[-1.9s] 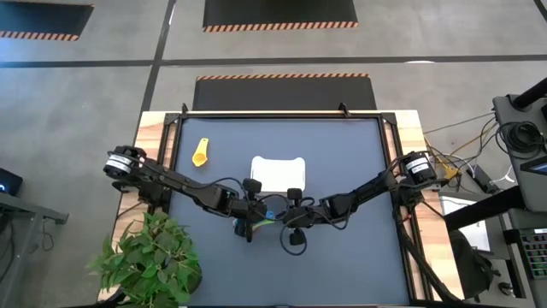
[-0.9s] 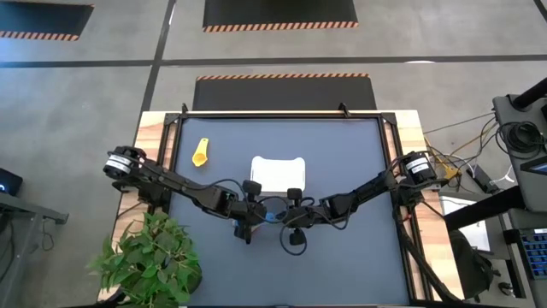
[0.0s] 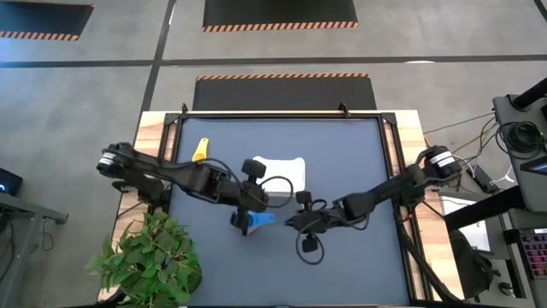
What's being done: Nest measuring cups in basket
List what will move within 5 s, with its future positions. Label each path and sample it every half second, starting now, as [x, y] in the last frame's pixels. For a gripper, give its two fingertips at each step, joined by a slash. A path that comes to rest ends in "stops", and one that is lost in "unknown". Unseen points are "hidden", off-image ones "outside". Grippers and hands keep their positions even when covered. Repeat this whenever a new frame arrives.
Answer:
robot's left gripper: [266, 196]/[266, 196] [243, 152]/[243, 152] [224, 154]/[224, 154] [212, 157]/[212, 157] [208, 162]/[208, 162] [209, 159]/[209, 159] [207, 157]/[207, 157] [203, 157]/[209, 160] [203, 159]/[209, 161] stops
robot's right gripper: [285, 223]/[285, 223] [292, 223]/[292, 223] [301, 211]/[301, 211] [304, 207]/[304, 207] [309, 206]/[309, 206] stops

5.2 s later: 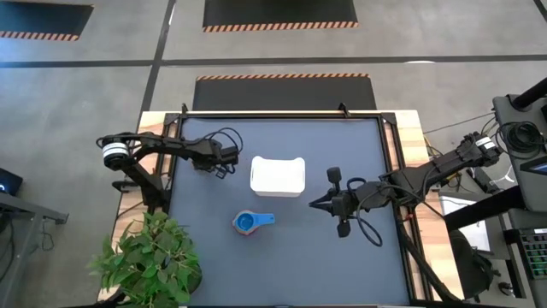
yellow measuring cup: hidden hidden hidden hidden hidden [242, 176] [248, 194] [253, 212] [253, 220] stops
robot's left gripper: [205, 161]/[207, 162] [206, 162]/[206, 162] [212, 160]/[212, 160] [225, 160]/[225, 160] [234, 166]/[234, 166] [240, 187]/[240, 187] [245, 203]/[245, 203] [241, 223]/[241, 223] [240, 230]/[240, 230] stops

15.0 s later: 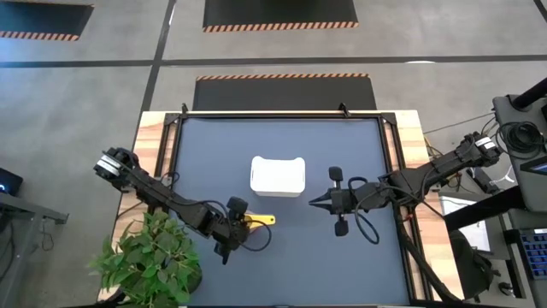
yellow measuring cup: [255, 221] [255, 221] [254, 220] [254, 220] [254, 219] [254, 218] [255, 218] [256, 217] [258, 217] [265, 213] [272, 203]
gray measuring cup: [253, 222] [253, 222] [253, 221] [252, 221] [252, 221] [252, 220] [252, 220] [254, 219] [256, 218] [263, 215] [269, 205]
red measuring cup: [251, 223] [251, 223] [251, 223] [251, 223] [251, 222] [252, 222] [252, 222] [254, 221] [256, 220] [263, 216] [269, 207]
robot's left gripper: [246, 226]/[243, 235] [246, 228]/[244, 234] [246, 229]/[244, 234] [246, 229]/[244, 234] [246, 229]/[244, 234] [247, 229]/[245, 234] [247, 229]/[245, 233] [248, 228]/[246, 232] [250, 227]/[248, 231] [255, 224]/[254, 228] [262, 216]/[261, 220]

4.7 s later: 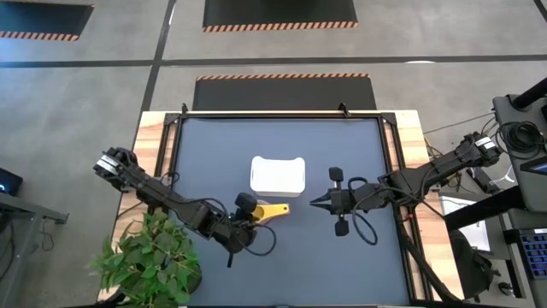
yellow measuring cup: [268, 211] [274, 198] [280, 184] [282, 177] [281, 174] stops
gray measuring cup: [266, 213] [272, 199] [278, 186] [280, 179] [278, 176] stops
red measuring cup: [266, 215] [272, 202] [278, 188] [280, 181] [278, 179] stops
robot's left gripper: [258, 220]/[256, 224] [265, 211]/[264, 215] [273, 193]/[271, 197] [274, 180]/[273, 184] stops

